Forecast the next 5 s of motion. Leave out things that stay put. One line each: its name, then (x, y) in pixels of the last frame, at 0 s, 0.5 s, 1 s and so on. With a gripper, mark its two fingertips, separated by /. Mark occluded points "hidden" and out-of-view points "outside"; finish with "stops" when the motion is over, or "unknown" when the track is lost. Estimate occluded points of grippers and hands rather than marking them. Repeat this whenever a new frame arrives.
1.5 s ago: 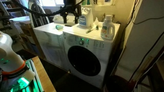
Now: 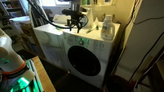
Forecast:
gripper: (78, 33)/(71, 32) (76, 40)/(74, 40) (77, 42)/(77, 41) (79, 42)/(79, 42) (82, 43)/(82, 43) (83, 42)/(83, 42) (82, 41)/(82, 41) (81, 41)/(80, 41) (81, 41)/(81, 41) (82, 41)/(82, 41) (83, 42)/(83, 42)

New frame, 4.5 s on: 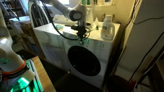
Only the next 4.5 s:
gripper: (82, 41)/(81, 41) (83, 42)/(83, 42) (83, 43)/(83, 43) (82, 41)/(82, 41) (81, 41)/(81, 41) (80, 40)/(80, 40) (78, 35)/(78, 35) (75, 33)/(71, 32) (66, 33)/(59, 30) (61, 33)/(54, 30)

